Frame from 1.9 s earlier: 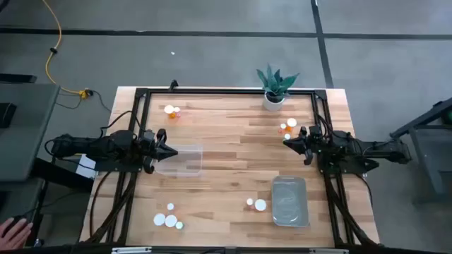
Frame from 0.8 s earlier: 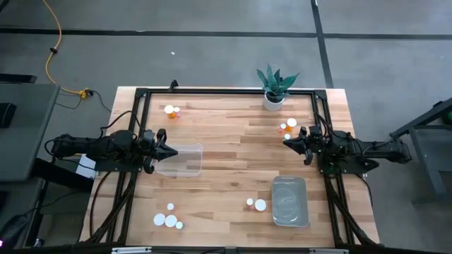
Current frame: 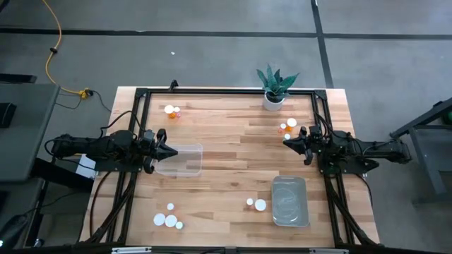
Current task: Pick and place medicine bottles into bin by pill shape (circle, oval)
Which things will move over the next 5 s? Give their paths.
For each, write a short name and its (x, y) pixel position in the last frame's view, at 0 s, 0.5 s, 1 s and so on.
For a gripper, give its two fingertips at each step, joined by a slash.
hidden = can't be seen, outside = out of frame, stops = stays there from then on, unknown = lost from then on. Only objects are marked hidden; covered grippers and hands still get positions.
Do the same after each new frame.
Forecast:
robot's left gripper: (178, 154)/(178, 154) (178, 154)/(178, 154) (178, 153)/(178, 153) (177, 124)/(177, 124) (195, 119)/(195, 119) (183, 114)/(183, 114) (170, 116)/(170, 116) (174, 117)/(174, 117) (179, 117)/(179, 117) (172, 100)/(177, 106) (162, 105)/(170, 113)
robot's right gripper: (283, 143)/(283, 143) (283, 143)/(283, 142) (283, 143)/(283, 143) (283, 143)/(283, 143) (283, 143)/(283, 143) (295, 117)/(295, 117) (300, 107)/(300, 107) (275, 118)/(275, 118) (275, 124)/(275, 124) (276, 122)/(277, 119) (275, 123)/(278, 118)

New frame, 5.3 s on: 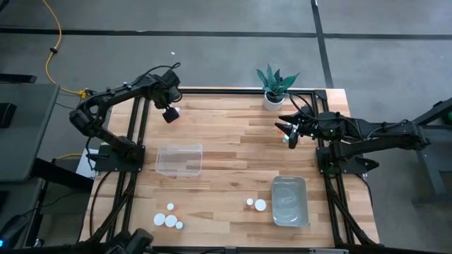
orange pill bottle with white cap: (170, 111) (170, 111) (170, 111) (170, 111) (170, 111) hidden hidden (186, 148) hidden hidden (196, 154)
robot's left gripper: (164, 106)/(170, 115) (166, 104)/(172, 113) (168, 104)/(172, 114) (166, 106)/(170, 114) (166, 107)/(170, 114) (164, 101)/(168, 108) (172, 109)/(175, 116) (184, 151)/(183, 160) (190, 150)/(189, 158) (193, 149)/(193, 158) (193, 147)/(193, 160)

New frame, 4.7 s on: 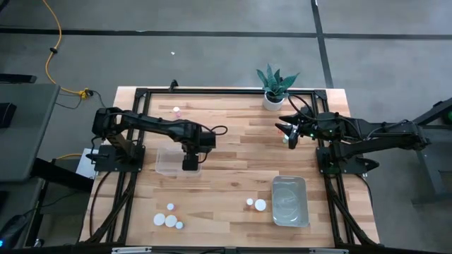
orange pill bottle with white cap: (290, 125) (290, 125) (290, 125) (290, 125) hidden (290, 125) (290, 125) (290, 125) (291, 126) (275, 118) (249, 124)
robot's left gripper: (193, 149)/(193, 158) (192, 146)/(191, 160) (203, 111)/(205, 124) (188, 112)/(189, 125) (188, 119)/(188, 120) (188, 118)/(188, 118) (188, 117)/(188, 117) (188, 117)/(188, 117) (187, 116)/(187, 116) (190, 116)/(190, 118) (207, 120)/(210, 132)
robot's right gripper: (275, 124)/(278, 118) (275, 124)/(278, 118) (275, 123)/(278, 117) (274, 122)/(278, 117) (275, 118)/(278, 113) (282, 114)/(293, 112) (285, 117)/(298, 119) (285, 122)/(297, 124) (288, 121)/(295, 122) (281, 107)/(288, 106) (244, 124)/(248, 121)

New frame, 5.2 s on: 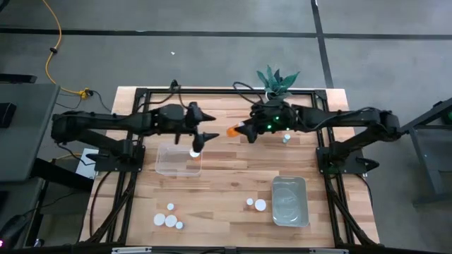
orange pill bottle with white cap: (235, 130) (228, 131) (227, 132) (227, 134) (226, 134) (226, 135) (219, 134) (208, 132) (192, 143) (184, 150) (185, 152)
robot's left gripper: (217, 120)/(220, 135) (228, 127)/(229, 143) (228, 126)/(229, 142) (230, 130)/(230, 141) (230, 133)/(230, 144) (230, 133)/(230, 144) (229, 133)/(230, 142) (210, 130)/(210, 139) (191, 144)/(191, 149) (184, 148)/(187, 153) (185, 152)/(188, 158)
robot's right gripper: (235, 129)/(238, 125) (228, 131)/(231, 126) (228, 133)/(230, 128) (228, 134)/(230, 129) (227, 134)/(229, 129) (226, 133)/(228, 128) (226, 133)/(228, 127) (227, 124)/(231, 117) stops

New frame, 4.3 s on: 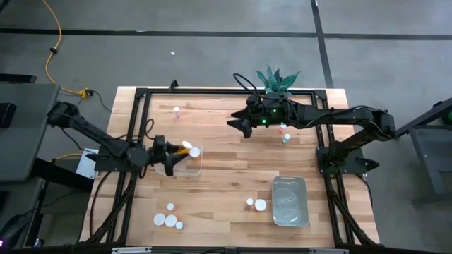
orange pill bottle with white cap: (184, 149) (185, 151) (186, 154) (187, 156) (190, 161) stops
robot's left gripper: (186, 148)/(188, 154) (185, 151)/(188, 157) (185, 153)/(188, 159) (184, 148)/(189, 158) (189, 153)/(191, 164) (197, 129)/(199, 142) (198, 104)/(198, 117) stops
robot's right gripper: (227, 122)/(231, 116) (227, 121)/(231, 115) (227, 121)/(231, 115) (227, 122)/(232, 115) (227, 122)/(232, 115) (230, 122)/(234, 114) (241, 123)/(245, 115) (246, 147)/(249, 138) (264, 207)/(265, 195) (261, 212)/(264, 200) (261, 211)/(265, 199)

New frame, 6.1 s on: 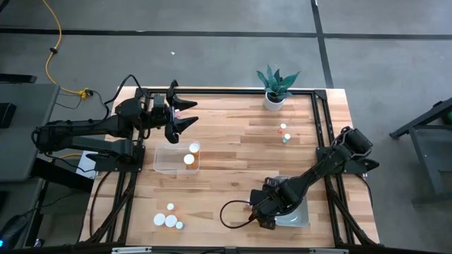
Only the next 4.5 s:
large orange pill bottle with white cap: hidden hidden hidden hidden (230, 138) (230, 135) (232, 135) (234, 135) (237, 135) (239, 135)
robot's left gripper: (198, 104)/(198, 117) (198, 104)/(198, 117) (197, 104)/(198, 117) (195, 109)/(196, 121) (184, 111)/(186, 122) (191, 115)/(194, 125) (208, 121)/(212, 131) (227, 122)/(224, 132) (241, 125)/(236, 133) (236, 131)/(231, 137)
robot's right gripper: (261, 214)/(263, 198) (259, 214)/(261, 199) (267, 203)/(267, 194) (242, 153)/(243, 144) (235, 145)/(236, 136) (235, 144)/(237, 135) (241, 152)/(243, 144) (246, 144)/(248, 135) (248, 140)/(250, 132) (248, 139)/(249, 130)

